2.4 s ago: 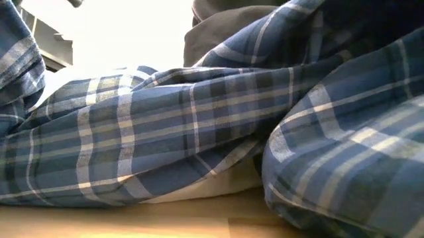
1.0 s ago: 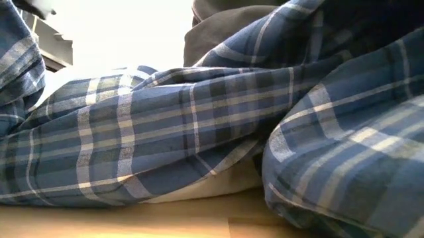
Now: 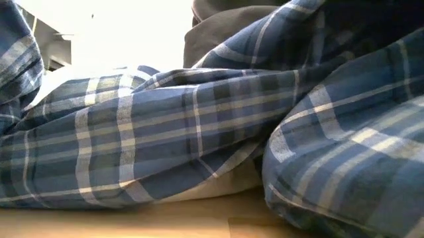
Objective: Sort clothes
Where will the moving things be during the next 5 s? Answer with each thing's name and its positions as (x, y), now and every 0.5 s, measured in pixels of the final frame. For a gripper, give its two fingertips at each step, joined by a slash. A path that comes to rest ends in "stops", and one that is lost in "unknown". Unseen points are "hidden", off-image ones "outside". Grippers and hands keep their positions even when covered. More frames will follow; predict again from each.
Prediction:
dark grey garment: (240, 38) (240, 38) (240, 38) (240, 38) (240, 38) (240, 38) (241, 38) (238, 37) (231, 34) hidden (162, 37)
left gripper: outside outside outside outside (163, 42)/(169, 40) outside outside (215, 26)/(229, 23) outside outside outside

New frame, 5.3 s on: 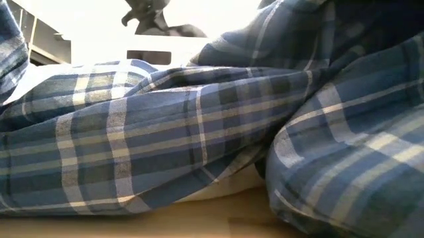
blue plaid garment: (233, 123) (233, 123) (233, 123) (233, 123) (234, 126) (200, 87) (166, 49) (148, 24) (154, 18) (157, 20) (161, 35)
dark grey garment: (164, 57) (156, 71) hidden hidden hidden hidden hidden hidden hidden hidden hidden
white gauze cloth: (166, 142) (166, 142) (166, 142) (166, 142) (166, 142) (159, 139) (153, 136) (149, 134) stops
left gripper: (162, 32)/(168, 29) (170, 29)/(177, 20) outside outside outside outside outside outside outside outside outside

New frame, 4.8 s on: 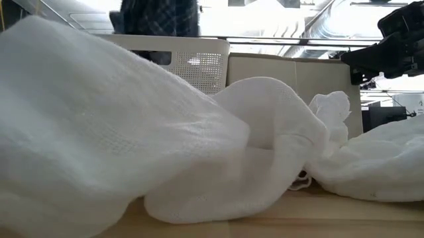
blue plaid garment: (158, 28) (166, 45) (154, 79) (153, 89) (154, 94) stops
left gripper: outside outside (83, 53)/(99, 53) (138, 78)/(149, 76) (153, 89)/(162, 87) (151, 82)/(159, 80) (164, 34)/(169, 31) outside outside outside outside
right gripper: (341, 56)/(341, 59) (341, 56)/(341, 59) (341, 56)/(341, 59) (341, 56)/(341, 59) (341, 56)/(341, 59) (341, 56)/(341, 59) (341, 56)/(341, 59) (342, 43)/(343, 46) (345, 11)/(346, 13) outside (211, 24)/(215, 27)

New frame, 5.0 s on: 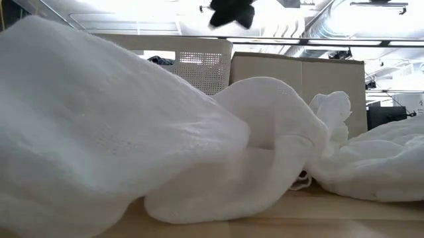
white gauze cloth: (149, 134) (147, 135) (201, 85) (255, 35) (277, 38) hidden hidden hidden hidden hidden hidden
white gauze cloth: (370, 161) (370, 161) (365, 160) (360, 159) (358, 159) (358, 159) (358, 159) (358, 159) (358, 159) (329, 113) (285, 46)
right gripper: (211, 24)/(215, 27) (207, 129)/(216, 131) outside outside (268, 32)/(272, 34) (282, 48)/(287, 48) outside (402, 54)/(403, 55) (421, 120)/(423, 124) (417, 132)/(423, 136) outside

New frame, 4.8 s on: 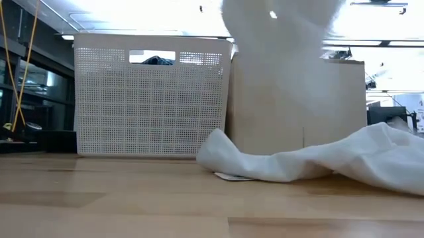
white cloth with label: (326, 159) (326, 159) (326, 159) (326, 159) (326, 159) (326, 161) (325, 102) (283, 22) (268, 57) hidden hidden
left gripper: outside outside outside outside outside outside outside (93, 12)/(99, 13) (92, 9)/(98, 10) (105, 10)/(108, 12) (120, 13)/(120, 16)
right gripper: outside outside outside (291, 78)/(301, 79) (352, 77)/(361, 79) (352, 128)/(392, 142) (335, 76)/(355, 83) outside (259, 49)/(263, 49) (285, 46)/(283, 38) (317, 42)/(308, 23)

